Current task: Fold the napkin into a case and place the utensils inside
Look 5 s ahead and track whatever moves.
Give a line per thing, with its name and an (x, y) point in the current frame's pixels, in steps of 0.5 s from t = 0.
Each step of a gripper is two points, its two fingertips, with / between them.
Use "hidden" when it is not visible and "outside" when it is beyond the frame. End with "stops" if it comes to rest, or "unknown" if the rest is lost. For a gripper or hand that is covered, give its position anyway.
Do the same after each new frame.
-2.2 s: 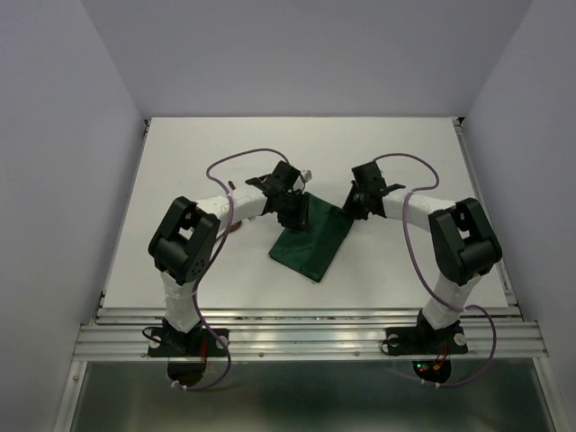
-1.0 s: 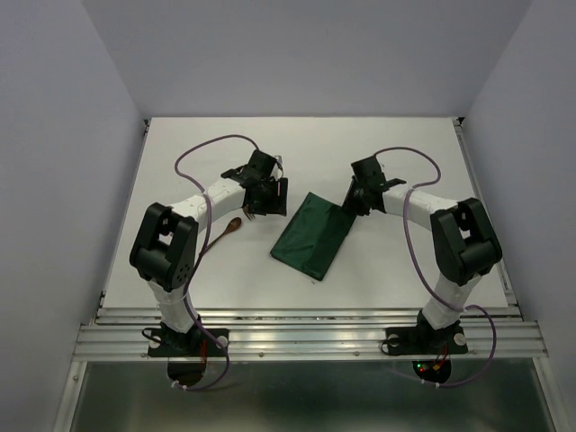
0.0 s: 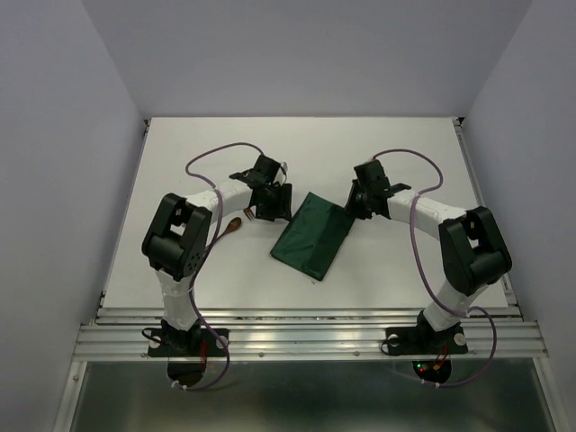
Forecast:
dark green napkin: (313, 237) (312, 235) (312, 233) (310, 231) (308, 229) (307, 228) (306, 226) (305, 224) stops
robot's left gripper: (276, 220)/(291, 220) (289, 222)/(295, 221) (296, 219)/(296, 219) (299, 215)/(299, 215) (288, 210)/(306, 209) (292, 199)/(304, 198) (300, 202)/(300, 202) (304, 196)/(304, 196) (313, 194)/(313, 194) (319, 195)/(319, 195) (319, 195)/(323, 195)
robot's right gripper: (345, 212)/(347, 213) (343, 217)/(345, 217) (341, 213)/(343, 214) (339, 211)/(341, 212) (337, 208)/(339, 209) (337, 208)/(339, 209) (336, 208)/(338, 209) (333, 204)/(335, 205) (332, 202)/(334, 203) stops

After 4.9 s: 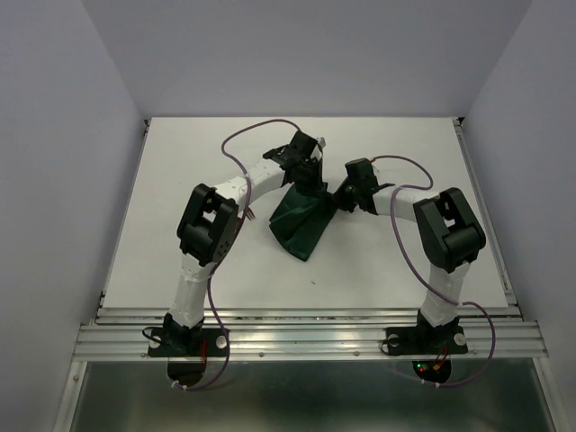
dark green napkin: (303, 220) (299, 221) (299, 220) (298, 219) (298, 219) (298, 219) (299, 220) (300, 220) (306, 225) (305, 230) (305, 232)
robot's left gripper: (323, 196)/(323, 196) (294, 188)/(311, 186) (284, 192)/(300, 189) (288, 199)/(293, 199) (283, 199)/(294, 198) (278, 199)/(292, 199) (293, 202)/(293, 202) (298, 199)/(298, 199) (312, 199)/(312, 199) (294, 200)/(313, 200) (299, 195)/(314, 197)
robot's right gripper: (330, 201)/(331, 202) (330, 201)/(331, 202) (330, 201)/(331, 202) (330, 201)/(331, 202) (330, 201)/(331, 202) (329, 200)/(330, 202) (329, 200)/(330, 202) (329, 200)/(330, 202) (328, 200)/(330, 201) (336, 212)/(338, 213) (341, 219)/(345, 222)

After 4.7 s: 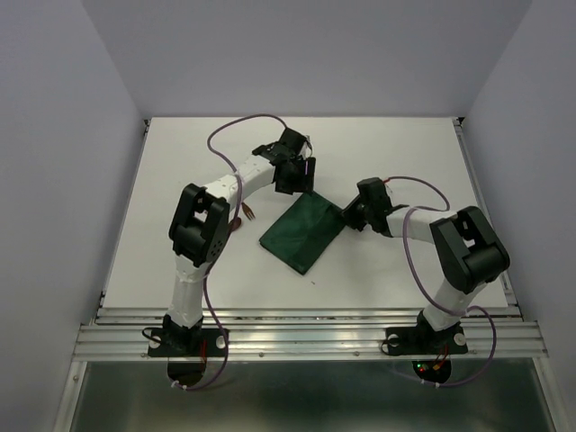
dark green napkin: (304, 232) (305, 232) (306, 232) (308, 231) (309, 230) (309, 230) (309, 229) (302, 217) (303, 217) (301, 221) (300, 223)
robot's left gripper: (295, 194)/(313, 194) (301, 197)/(316, 199) (310, 202)/(310, 202) (312, 201)/(312, 201) (313, 201)/(313, 201) (314, 200)/(314, 200) (317, 200)/(317, 200) (319, 187)/(319, 187) (326, 192)/(326, 192) (328, 201)/(328, 201) (326, 207)/(326, 207)
robot's right gripper: (339, 216)/(340, 218) (342, 219)/(346, 222) (341, 217)/(343, 218) (346, 211)/(348, 213) (343, 209)/(343, 209) (341, 211)/(341, 211) (339, 208)/(339, 208) (338, 207)/(338, 207) (337, 207)/(337, 207) stops

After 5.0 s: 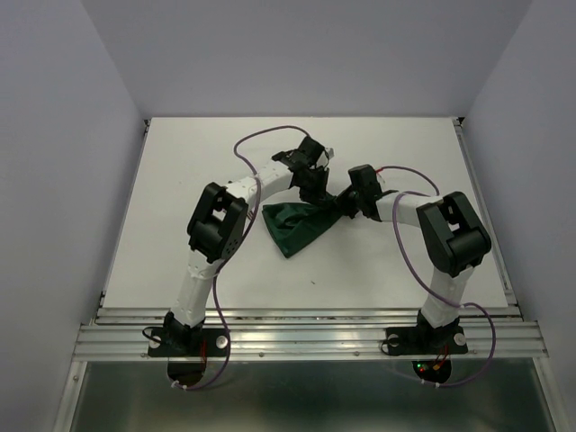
dark green napkin: (300, 223) (300, 221) (301, 221) (301, 221) (301, 221) (299, 218) (300, 217) (304, 216) (308, 216) (314, 214) (318, 214)
robot's left gripper: (326, 207)/(326, 207) (325, 212)/(325, 212) (325, 211)/(325, 211) (325, 211)/(325, 211) (325, 211)/(325, 211) (314, 207)/(326, 209) (289, 191)/(307, 194) (258, 203)/(280, 203) (270, 211)/(282, 211) (282, 208)/(282, 208) (297, 217)/(300, 218)
robot's right gripper: (333, 205)/(333, 205) (334, 207)/(334, 207) (344, 206)/(344, 206) (335, 194)/(335, 194) (328, 202)/(328, 202) (331, 205)/(331, 205) (334, 205)/(334, 205) (333, 203)/(333, 203) (334, 201)/(335, 201) (337, 197)/(338, 197) (340, 194)/(341, 195)

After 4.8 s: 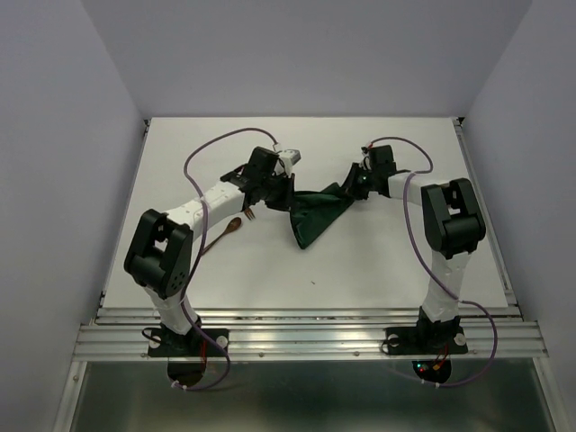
dark green napkin: (318, 212) (319, 215) (321, 217) (323, 218) (326, 220) (332, 220) stops
robot's left gripper: (297, 208)/(297, 208) (292, 225)/(306, 233) (297, 195)/(318, 203) (305, 213)/(310, 214) (317, 226)/(320, 227) (321, 236)/(323, 237) (325, 236)/(327, 237) (325, 236)/(328, 237) (325, 234)/(328, 235) (319, 232)/(330, 237) (322, 226)/(333, 232)
robot's right gripper: (339, 195)/(339, 195) (340, 194)/(341, 194) (340, 194)/(341, 194) (340, 194)/(341, 194) (341, 194)/(341, 194) (348, 194)/(352, 196) (355, 192)/(366, 198) (353, 208)/(366, 217) (344, 224)/(351, 230) (341, 231)/(341, 231) (341, 231)/(341, 231)

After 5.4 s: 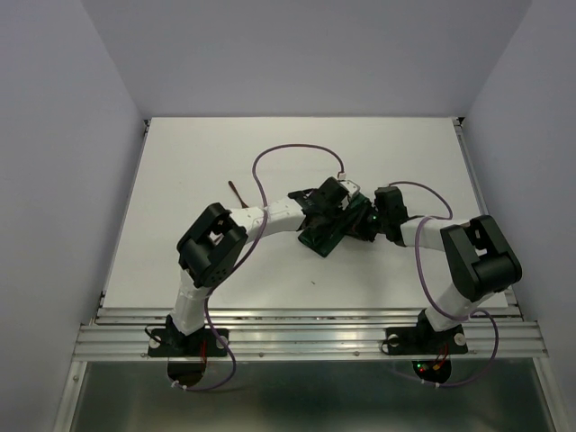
robot's left gripper: (325, 226)/(332, 231) (325, 223)/(336, 232) (324, 226)/(335, 234) (325, 229)/(332, 235) (327, 232)/(327, 232) (338, 234)/(338, 234) (340, 235)/(340, 235) (339, 235)/(339, 235) (337, 234)/(341, 237) (339, 223)/(341, 224) (332, 243)/(332, 243)
robot's right gripper: (341, 231)/(341, 231) (341, 231)/(341, 231) (341, 231)/(341, 231) (340, 231)/(341, 231) (340, 231)/(341, 231) (340, 231)/(341, 231) (338, 228)/(342, 231) (347, 230)/(353, 236) (366, 221)/(372, 228) (366, 212)/(367, 212) (356, 196)/(356, 196)

